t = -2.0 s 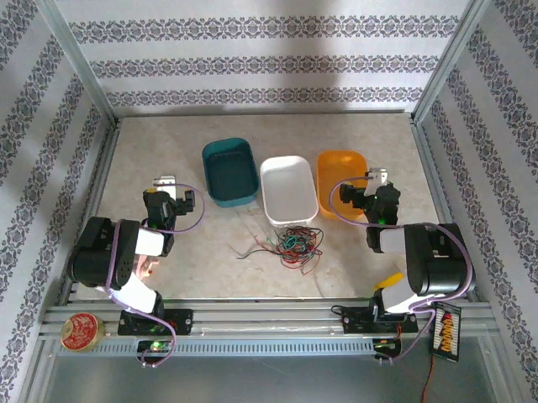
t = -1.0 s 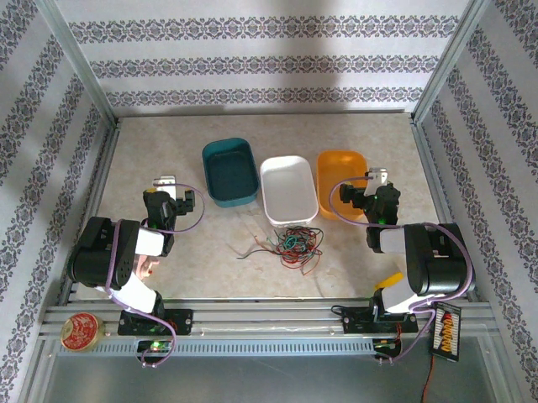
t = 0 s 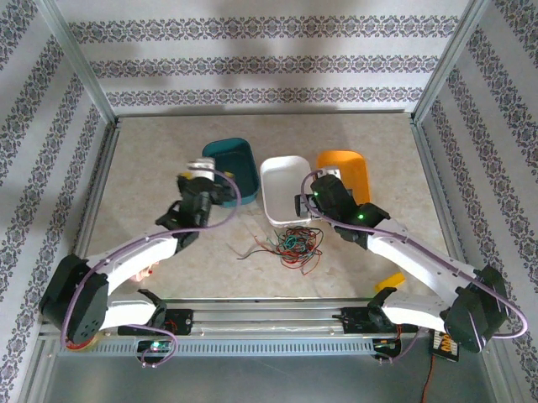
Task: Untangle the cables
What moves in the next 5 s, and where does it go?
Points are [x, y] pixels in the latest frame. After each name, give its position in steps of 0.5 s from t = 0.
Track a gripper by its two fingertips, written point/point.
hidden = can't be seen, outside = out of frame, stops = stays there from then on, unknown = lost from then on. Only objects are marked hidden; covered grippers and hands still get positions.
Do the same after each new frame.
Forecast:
red cable: [301, 253] [301, 253] [301, 253] [301, 253] [301, 253] [303, 251] [309, 241] [319, 224] [346, 180] [368, 142] [357, 158]
black cable: [301, 240] [301, 240] [301, 240] [301, 240] [301, 240] [301, 239] [303, 237] [301, 235] [296, 235] [291, 234] [291, 234]
robot's left gripper: [191, 173]/[223, 174] [253, 194]/[282, 201] [256, 211]/[283, 222] [262, 222]/[287, 237] [268, 226]/[291, 244] [280, 230]/[298, 245] [293, 235]/[295, 237] [291, 235]/[292, 236] [282, 235]/[283, 236] [278, 235]/[279, 236] [277, 235]/[278, 236]
robot's right gripper: [303, 198]/[335, 195] [304, 209]/[326, 211] [311, 233]/[317, 233] [313, 235]/[320, 235] [315, 243]/[317, 243] [313, 240]/[313, 240] [321, 224]/[321, 224] [342, 200]/[342, 200] [382, 161]/[382, 161] [405, 109]/[405, 109] [392, 110]/[392, 110]

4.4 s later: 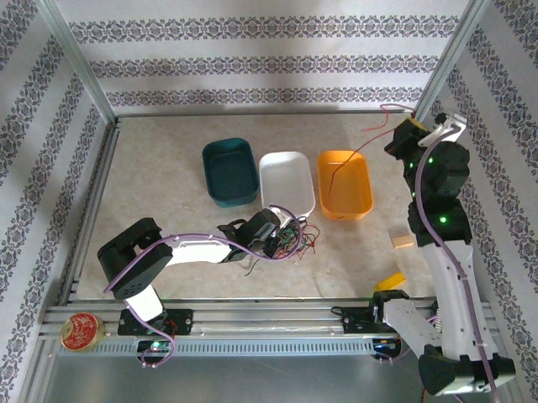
red cable: [370, 139] [359, 155] [348, 170] [341, 180] stops
red cable: [297, 240] [297, 240] [297, 240] [297, 240] [297, 240] [297, 240] [297, 240] [297, 240] [298, 239] [308, 230] [333, 211]
robot's right gripper: [405, 120]/[405, 120] [397, 99]/[397, 99] [375, 160]/[375, 160] [365, 181]/[365, 181] [360, 196]/[360, 196] [351, 188]/[363, 194] [350, 183]/[363, 189] [307, 219]/[317, 220] [304, 238]/[308, 238] [331, 209]/[331, 209] [375, 182]/[375, 182]

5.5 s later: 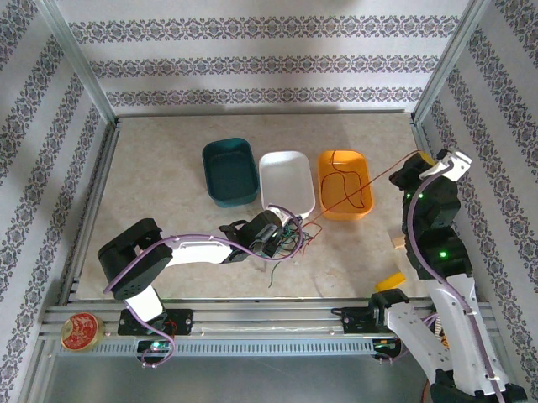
red cable: [358, 192] [399, 166] [398, 144] [355, 131] [351, 155] [347, 179] [343, 187] stops
robot's right gripper: [420, 154]/[420, 154] [459, 130]/[459, 130] [431, 86]/[431, 86] [411, 87]/[411, 87] [387, 112]/[387, 112] [377, 152]/[377, 152] [366, 178]/[366, 178] [353, 192]/[353, 192] [352, 178]/[364, 185] [311, 207]/[323, 209] [313, 228]/[323, 230]

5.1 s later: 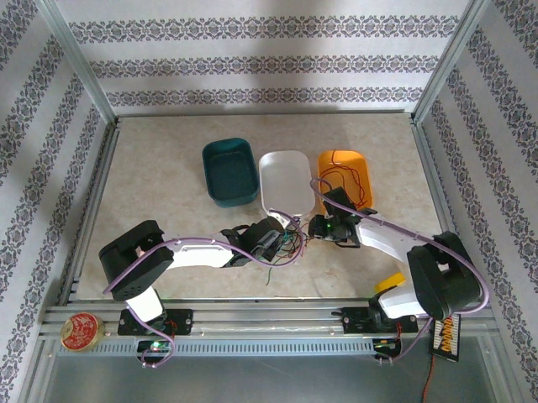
red cable: [300, 238] [305, 224] [324, 196] [357, 165] [392, 123] [348, 149] [350, 148] [362, 146] [349, 174] [344, 182] [341, 185]
robot's right gripper: [313, 230]/[322, 232] [324, 213]/[324, 213] [357, 168]/[357, 168] [420, 124]/[420, 124] [417, 78]/[417, 78] [396, 104]/[396, 104] [410, 110]/[410, 110] [414, 102]/[414, 102] [394, 144]/[394, 144] [391, 168]/[391, 168] [382, 166]/[382, 166]

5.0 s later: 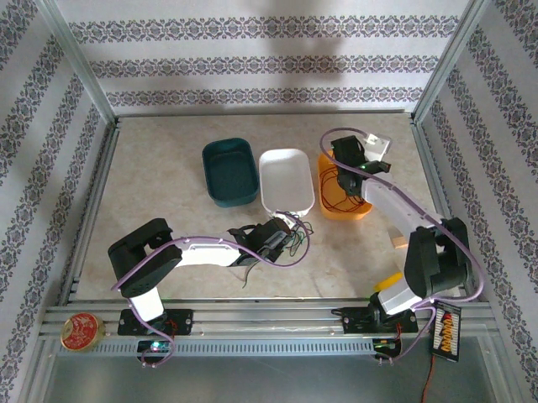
red cable: [341, 185] [337, 186] [329, 190] [329, 191] [329, 191] [331, 190] [341, 188] stops
robot's left gripper: [275, 237]/[278, 239] [275, 237]/[278, 239] [275, 237]/[278, 239] [275, 238]/[277, 240] [274, 239]/[276, 241] [274, 239]/[276, 241] [274, 239]/[277, 240] [274, 239]/[277, 241] [274, 239]/[277, 241] [274, 239]/[276, 241] [258, 238]/[274, 251]
robot's right gripper: [381, 166]/[381, 166] [364, 180]/[364, 180] [345, 183]/[356, 187] [331, 176]/[346, 180] [299, 199]/[309, 199] [308, 189]/[308, 189] [336, 182]/[336, 182] [327, 183]/[334, 185] [336, 162]/[349, 167] [304, 202]/[316, 203] [296, 218]/[307, 217]

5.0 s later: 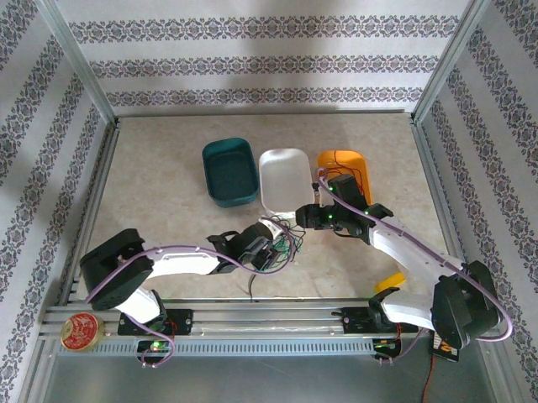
black cable: [285, 233] [281, 234] [282, 234] [302, 221] [321, 207] [335, 194] [323, 179] [311, 165] [298, 157] [286, 176] [279, 181]
black cable: [277, 250] [276, 251] [277, 251] [276, 246] [275, 241] [274, 237] [273, 232] [272, 227] stops
green cable: [279, 250] [277, 254] [276, 254] [274, 251] [273, 248] [271, 244] [270, 240] [268, 236] stops
robot's left gripper: [259, 238]/[274, 251] [239, 214]/[261, 227] [244, 234]/[266, 249] [265, 239]/[274, 244] [268, 240]/[268, 240] [263, 242]/[263, 242] [261, 241]/[261, 241] [254, 232]/[254, 232] [250, 230]/[250, 230] stops
robot's right gripper: [297, 217]/[307, 217] [282, 227]/[293, 224] [289, 225]/[289, 225] [302, 195]/[302, 195] [356, 166]/[356, 166] [396, 157]/[396, 157] [416, 121]/[416, 121] [360, 89]/[360, 89] [304, 145]/[304, 145] [288, 175]/[289, 175] [290, 162]/[305, 162]

